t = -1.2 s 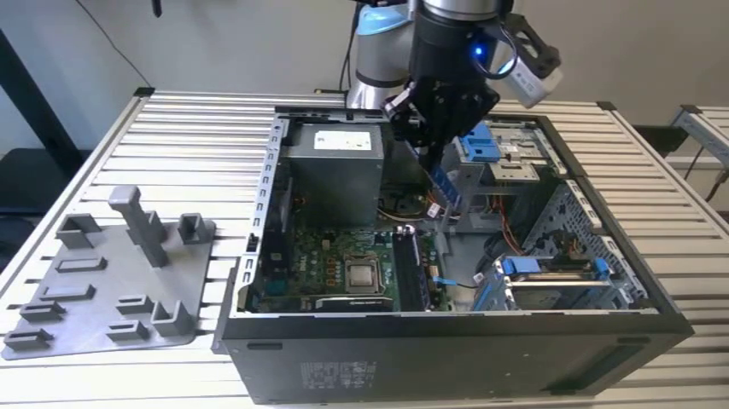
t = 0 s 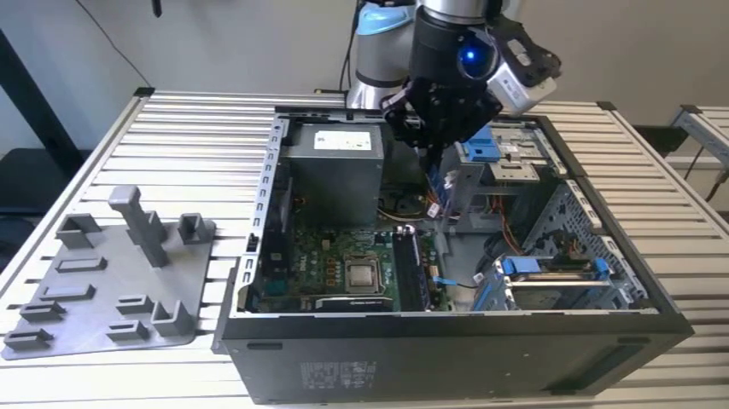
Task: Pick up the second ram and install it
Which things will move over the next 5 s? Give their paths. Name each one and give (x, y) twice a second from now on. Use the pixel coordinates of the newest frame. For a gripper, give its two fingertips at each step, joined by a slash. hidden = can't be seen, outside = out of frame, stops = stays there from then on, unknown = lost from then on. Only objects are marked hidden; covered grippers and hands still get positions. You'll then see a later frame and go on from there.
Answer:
blue RAM stick: (434, 175) (433, 176) (433, 178) (432, 179) (432, 181) (432, 186) (432, 191) (432, 196) (431, 200) (431, 204) (430, 207)
gripper: (431, 167)/(427, 167) (431, 168)/(427, 169) (431, 170)/(427, 170) (431, 170)/(427, 170) (431, 171)/(427, 171) (431, 175)/(427, 175) (432, 178)/(428, 178) (431, 183)/(427, 183) (430, 187)/(427, 187) (430, 191)/(426, 191) (429, 195)/(426, 195)

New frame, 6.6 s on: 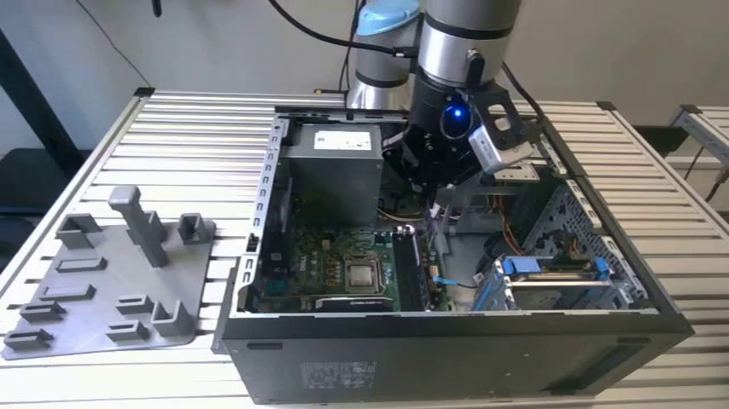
blue RAM stick: (428, 217) (428, 218) (428, 220) (426, 223) (425, 226) (424, 230) (423, 233) (422, 236) (420, 238) (417, 243) (414, 247)
gripper: (427, 202)/(424, 202) (427, 202)/(424, 202) (427, 203)/(424, 203) (426, 207)/(423, 207) (425, 212)/(422, 211) (424, 215)/(420, 215) (423, 219)/(420, 219) (422, 220)/(419, 220) (420, 223)/(417, 223) (418, 227)/(415, 227) (414, 231)/(411, 231)

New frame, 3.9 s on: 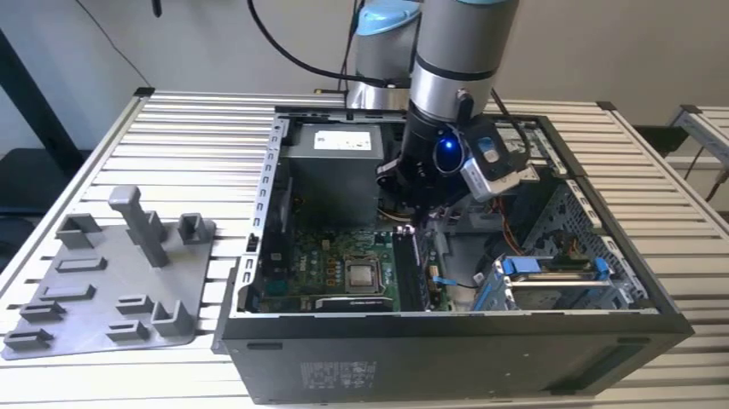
blue RAM stick: (420, 237) (417, 242) (414, 247) (411, 250) (410, 255) (409, 258) (408, 260) (407, 264) (407, 268) stops
gripper: (421, 222)/(418, 222) (419, 226)/(415, 226) (415, 230)/(412, 230) (413, 234)/(410, 234) (412, 238)/(409, 238) (411, 242)/(408, 242) (410, 245)/(406, 245) (409, 248)/(406, 248) (409, 252)/(406, 252) stops

